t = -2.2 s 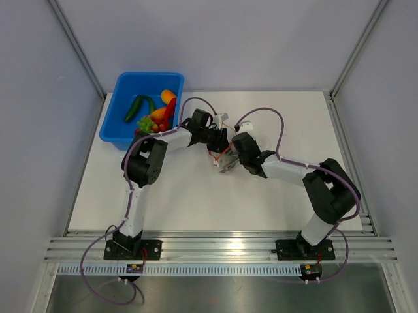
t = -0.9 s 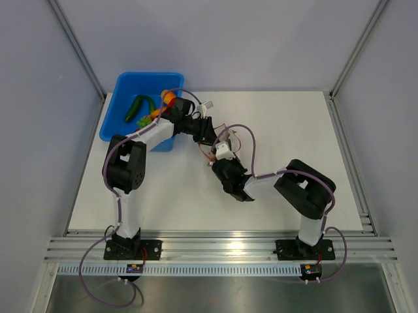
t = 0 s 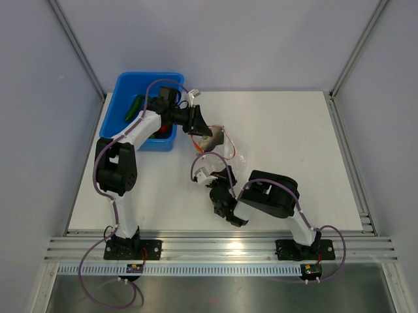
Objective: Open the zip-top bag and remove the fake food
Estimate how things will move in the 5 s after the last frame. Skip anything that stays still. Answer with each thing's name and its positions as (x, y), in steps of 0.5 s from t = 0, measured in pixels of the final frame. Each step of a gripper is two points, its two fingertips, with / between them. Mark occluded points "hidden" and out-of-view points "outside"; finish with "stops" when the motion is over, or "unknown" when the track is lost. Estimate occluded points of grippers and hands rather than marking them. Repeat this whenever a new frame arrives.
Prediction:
clear zip-top bag with orange zipper: (219, 149) (212, 139) (205, 130) (197, 114) (199, 104) (196, 110) (198, 114) (200, 117) (200, 119) (199, 120) (201, 123)
grey toy fish: (211, 140) (202, 129) (194, 121) (183, 110) (180, 101) (182, 107) (189, 112) (195, 116) (193, 118) (192, 120) (193, 125)
robot's left gripper: (209, 134)/(212, 133) (204, 123)/(205, 121) (192, 115)/(192, 112) (177, 101)/(176, 99) (175, 96)/(174, 95) (178, 104)/(178, 102) (182, 111)/(183, 109) (190, 114)/(192, 112) (189, 115)/(191, 113) (189, 119)/(191, 117) (191, 119)/(193, 117)
robot's right gripper: (228, 165)/(228, 165) (225, 163)/(225, 163) (223, 157)/(223, 157) (231, 156)/(231, 156) (234, 159)/(234, 159) (218, 162)/(235, 152) (203, 162)/(222, 151) (193, 152)/(208, 143) (193, 147)/(199, 143) (196, 143)/(196, 143) (193, 157)/(193, 157)

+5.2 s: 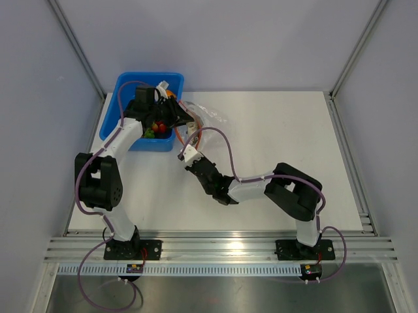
clear zip-top bag with orange zipper: (201, 125) (203, 125) (211, 120) (219, 113) (233, 107) (250, 107) (253, 114) (253, 119) (252, 123) (251, 127) (253, 131)
grey toy fish: (193, 127) (198, 130) (205, 135) (210, 138) (210, 135) (194, 122) (165, 112) (157, 117) (157, 121) stops
robot's left gripper: (190, 121)/(193, 120) (194, 127)/(197, 125) (205, 131)/(207, 130) (210, 136)/(211, 135) (211, 139)/(213, 138) (192, 118)/(193, 117) (159, 108)/(161, 107) (150, 111)/(155, 109) (145, 114)/(157, 108) (140, 109)/(155, 104) (141, 109)/(156, 104)
robot's right gripper: (198, 155)/(198, 155) (216, 146)/(216, 146) (220, 137)/(220, 137) (232, 128)/(232, 128) (255, 125)/(255, 125) (269, 126)/(269, 126) (256, 136)/(256, 136) (243, 139)/(243, 139) (241, 142)/(241, 141) (236, 146)/(242, 139) (219, 138)/(235, 134)

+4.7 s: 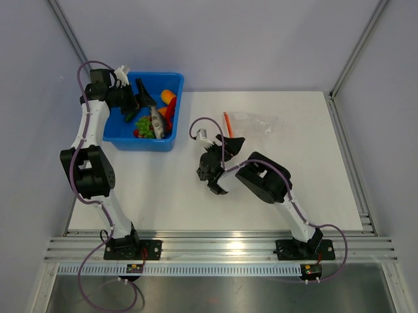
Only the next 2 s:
robot's left gripper: (141, 109)/(156, 104) (140, 109)/(156, 104) (136, 110)/(153, 106) (130, 116)/(151, 116) (119, 133)/(143, 134)
robot's right gripper: (233, 144)/(243, 137) (210, 138)/(230, 133) (203, 137)/(224, 131) (225, 123)/(249, 119) (245, 150)/(269, 145)

